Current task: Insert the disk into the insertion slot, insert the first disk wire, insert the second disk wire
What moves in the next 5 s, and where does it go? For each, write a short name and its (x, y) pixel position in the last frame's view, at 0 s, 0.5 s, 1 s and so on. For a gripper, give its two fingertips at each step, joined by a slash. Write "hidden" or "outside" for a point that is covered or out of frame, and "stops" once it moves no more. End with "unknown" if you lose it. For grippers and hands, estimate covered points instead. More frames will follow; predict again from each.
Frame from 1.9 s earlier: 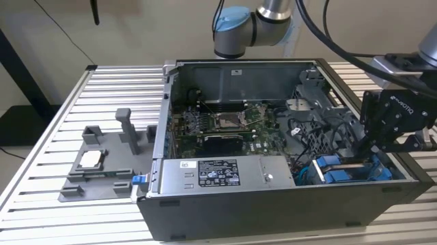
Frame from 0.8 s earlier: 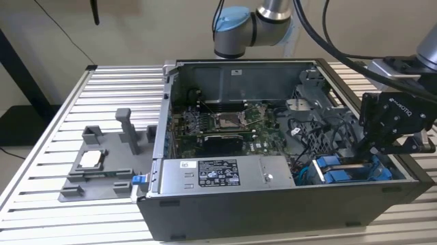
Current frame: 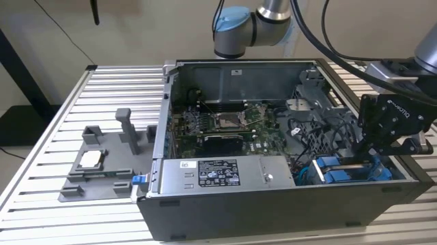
gripper: (357, 154)/(360, 158) (357, 154)/(360, 158) (357, 151)/(362, 159) (359, 148)/(365, 156) (361, 145)/(367, 153) (364, 143)/(369, 150) (366, 142)/(371, 150) (366, 142)/(372, 149) (367, 141)/(373, 149) (369, 139)/(375, 146) (371, 136)/(377, 143)

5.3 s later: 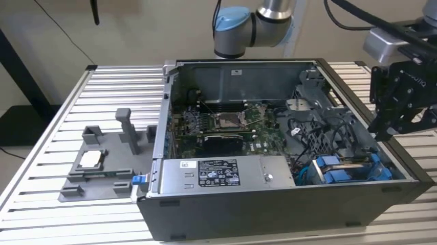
gripper: (373, 132)/(380, 139) (376, 126)/(382, 134) (368, 124)/(374, 132) (357, 122)/(363, 129) (347, 119)/(352, 126) (338, 117)/(343, 123) (331, 117)/(336, 124) (327, 119)/(332, 125) (324, 118)/(328, 124) (319, 119)/(323, 125) (319, 120)/(323, 126)

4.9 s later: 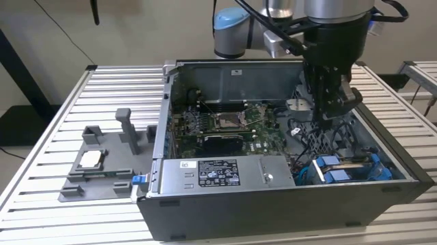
gripper: (319, 120)/(323, 126) (317, 121)/(321, 127) (317, 122)/(322, 128) (316, 123)/(321, 129) (315, 124)/(321, 129) (316, 124)/(321, 130) (317, 126)/(319, 129) (317, 127)/(319, 129) stops

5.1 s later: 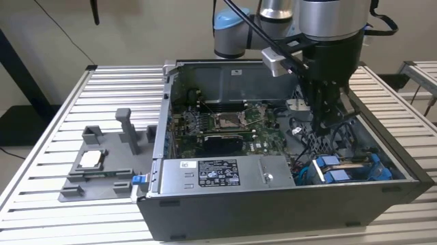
black disk power cable: (302, 132) (304, 132) (306, 133) (309, 133) (311, 134) (314, 135) stops
gripper: (319, 130)/(320, 133) (322, 133)/(324, 136) (326, 136)/(328, 138) (329, 138)/(331, 140) (334, 139)/(336, 142) (340, 141)/(343, 143) (343, 142)/(345, 145) (343, 143)/(346, 146) (343, 144)/(345, 147) stops

